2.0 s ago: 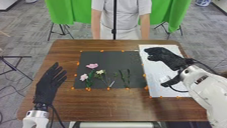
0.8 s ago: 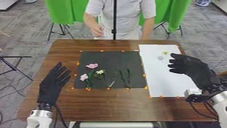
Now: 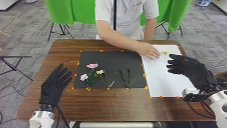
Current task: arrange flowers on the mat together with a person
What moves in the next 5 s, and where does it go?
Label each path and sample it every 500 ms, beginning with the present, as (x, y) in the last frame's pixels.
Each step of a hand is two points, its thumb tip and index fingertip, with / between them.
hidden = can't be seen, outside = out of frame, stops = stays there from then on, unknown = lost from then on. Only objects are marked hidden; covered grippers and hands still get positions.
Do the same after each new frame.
small pale blue flower: (158, 57) (110, 73) stops
teal flower: hidden hidden (179, 57) hidden hidden (179, 57) (179, 57) (179, 57) (175, 59) (152, 59) (132, 61)
right black-gloved robot hand: (168, 71)/(166, 66) (167, 71)/(165, 66) (164, 72)/(162, 68) (164, 70)/(162, 67) (165, 61)/(163, 51) (171, 56)/(172, 46) (175, 56)/(178, 47) (177, 59)/(180, 52) (174, 61)/(176, 54) (153, 61)/(153, 55) (135, 63)/(133, 57)
person's hand: (158, 53)/(160, 57) (98, 64)/(108, 74) (102, 40)/(103, 48) outside outside outside outside outside outside outside outside

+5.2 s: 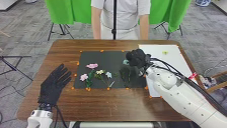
teal flower: (126, 62) (124, 64) (123, 66) stops
small yellow flower: (165, 53) (165, 53) (165, 53) hidden hidden hidden (165, 53) (165, 53) hidden (134, 76) (134, 76)
left black-gloved robot hand: (71, 78)/(71, 72) (72, 77)/(71, 72) (71, 77)/(71, 72) (69, 77)/(68, 72) (67, 77)/(66, 72) (68, 76)/(66, 71) (70, 75)/(68, 69) (71, 76)/(70, 70) stops
right black-gloved robot hand: (129, 64)/(127, 58) (127, 66)/(125, 60) (128, 67)/(126, 59) (135, 66)/(130, 55) (142, 65)/(135, 52) (153, 66)/(149, 55) (166, 67)/(165, 61) (167, 69)/(167, 63) (163, 66)/(164, 61) (161, 66)/(161, 60) (160, 68)/(160, 62)
person's hand: outside outside outside outside outside outside outside (159, 40)/(158, 44) (163, 53)/(161, 58) (141, 70)/(138, 73) (144, 50)/(143, 54)

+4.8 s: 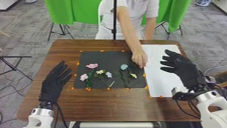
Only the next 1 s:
right black-gloved robot hand: (160, 68)/(161, 62) (159, 68)/(159, 62) (156, 68)/(155, 62)
person's hand: (145, 62)/(144, 66) (142, 31)/(142, 36) outside

